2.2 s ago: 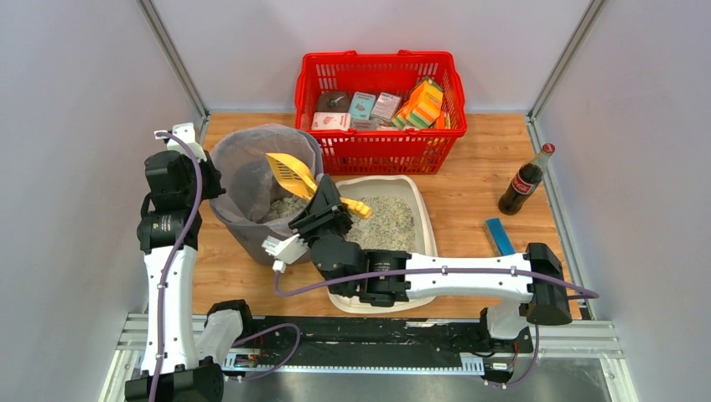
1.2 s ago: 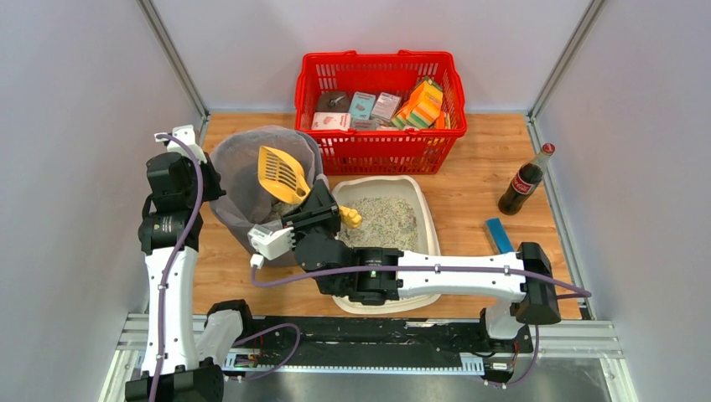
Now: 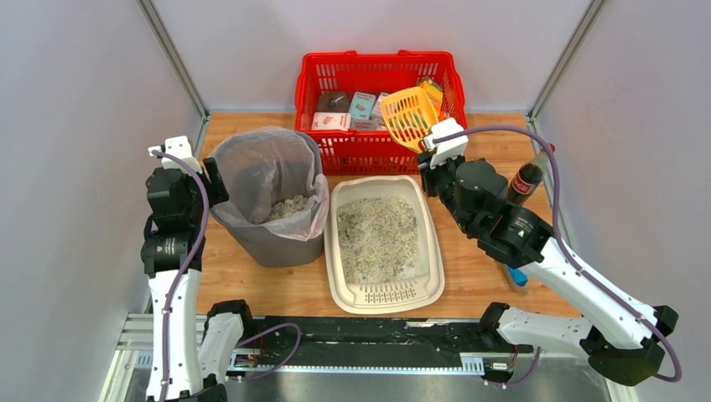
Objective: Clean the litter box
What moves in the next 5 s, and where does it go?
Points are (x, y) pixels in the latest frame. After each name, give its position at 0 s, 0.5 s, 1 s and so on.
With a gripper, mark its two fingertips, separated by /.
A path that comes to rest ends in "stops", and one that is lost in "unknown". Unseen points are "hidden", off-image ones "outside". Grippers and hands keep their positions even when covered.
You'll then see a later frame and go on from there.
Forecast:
yellow litter scoop: (420, 135) (428, 180) (416, 218) (401, 239) (391, 247) (380, 255) (375, 263) (369, 255) (367, 245) (375, 244) (381, 238)
robot's left gripper: (190, 182)/(219, 176) (175, 171)/(207, 165) (221, 143)/(252, 147) (220, 161)/(256, 166) (211, 161)/(247, 165) (212, 161)/(248, 165) (215, 161)/(250, 166) stops
robot's right gripper: (419, 157)/(427, 154) (436, 198)/(443, 195) (423, 229)/(429, 225) (408, 248)/(414, 244) (395, 257)/(401, 253) (390, 262)/(396, 259) (387, 273)/(393, 269) (382, 263)/(388, 259) (379, 256)/(384, 252) (382, 252)/(388, 249) (388, 247)/(394, 245)

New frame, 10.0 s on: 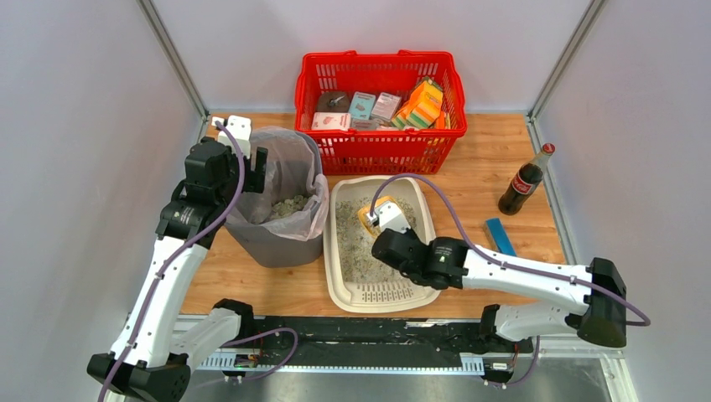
yellow litter scoop: (390, 230) (389, 209) (384, 197) (384, 198) (387, 200) (386, 201) (381, 202) (362, 171) (329, 152) (319, 147) (316, 150)
robot's left gripper: (227, 160)/(260, 167) (227, 161)/(260, 166) (204, 163)/(239, 162) (193, 164)/(228, 161) (191, 169)/(218, 167) (208, 171)/(213, 171) (224, 159)/(225, 159) (232, 158)/(233, 158) stops
robot's right gripper: (399, 249)/(405, 245) (401, 227)/(408, 222) (392, 216)/(398, 211) (397, 216)/(403, 211) (399, 220)/(405, 215) (399, 220)/(405, 215) (397, 222)/(403, 216) (380, 191)/(386, 185) (342, 167)/(347, 160) (335, 159)/(339, 152) (337, 155)/(339, 149)

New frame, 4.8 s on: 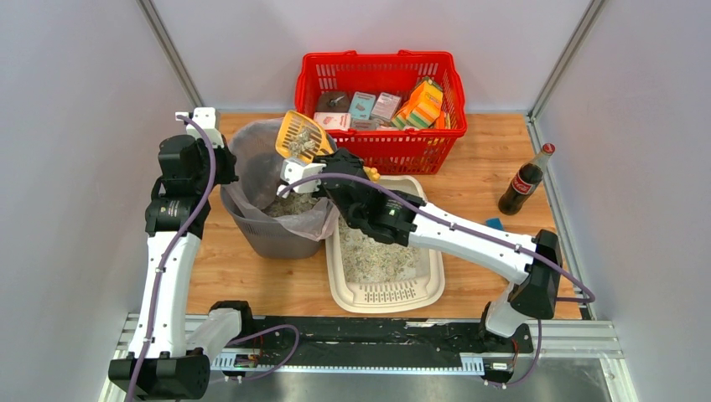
yellow litter scoop: (319, 147) (311, 156) (303, 159) (302, 158) (317, 173) (317, 199) (323, 211) (328, 208) (335, 189) (335, 205) (343, 174)
robot's right gripper: (339, 157)/(341, 151) (332, 157)/(333, 152) (324, 158)/(323, 154) (324, 156)/(323, 153) (338, 176)/(338, 171) (338, 199)/(337, 195) (349, 198)/(347, 194) (348, 211)/(346, 207) (358, 180)/(358, 176) (354, 210)/(353, 206) (367, 177)/(368, 171)

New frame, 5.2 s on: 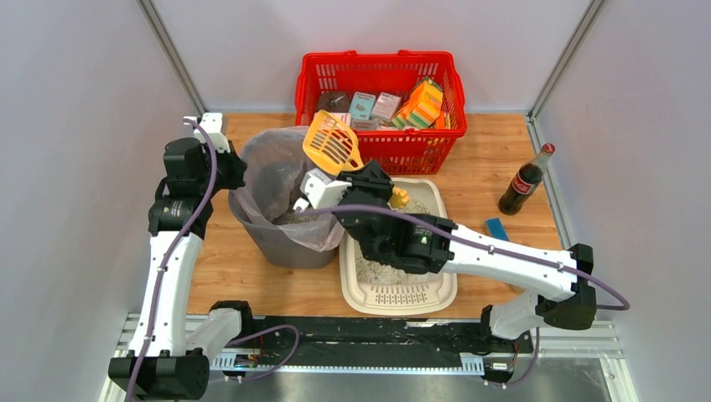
yellow litter scoop: (348, 158) (373, 157) (393, 182) (401, 193) (410, 199) (419, 208) (419, 212) (413, 214) (409, 216) stops
robot's left gripper: (245, 164)/(245, 164) (233, 170)/(257, 170) (206, 163)/(235, 163) (287, 147)/(310, 164) (378, 187)/(387, 214) (398, 208)/(399, 214) (396, 230)/(396, 230) (390, 225)/(390, 225) (389, 233)/(389, 233) stops
robot's right gripper: (369, 169)/(373, 163) (390, 177)/(395, 171) (408, 199)/(414, 194) (410, 209)/(416, 205) (412, 215)/(417, 210) (419, 223)/(424, 219) (414, 228)/(433, 212) (434, 224)/(467, 202) (428, 226)/(455, 204) (415, 231)/(433, 211) (419, 227)/(429, 216)

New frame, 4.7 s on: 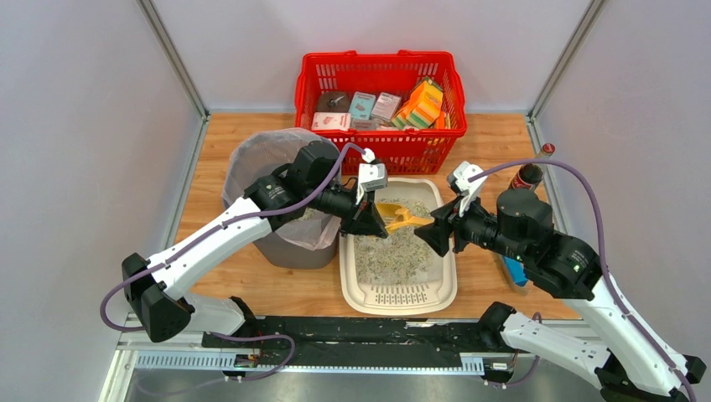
yellow litter scoop: (407, 219) (410, 221) (417, 228) (413, 244) (393, 242) (382, 242) (383, 240) (387, 236) (388, 237) (385, 240) (381, 243)
robot's left gripper: (388, 234)/(388, 234) (384, 221)/(386, 240) (325, 159)/(344, 184) (224, 162)/(256, 163) (237, 168)/(252, 168) stops
robot's right gripper: (415, 230)/(430, 214) (423, 224)/(434, 214) (440, 222)/(453, 214) (423, 248)/(435, 241) (393, 252)/(406, 245) (385, 248)/(397, 241) (388, 256)/(401, 251) (394, 256)/(407, 253) (392, 255)/(405, 251) (397, 261)/(409, 255) (393, 266)/(405, 259)

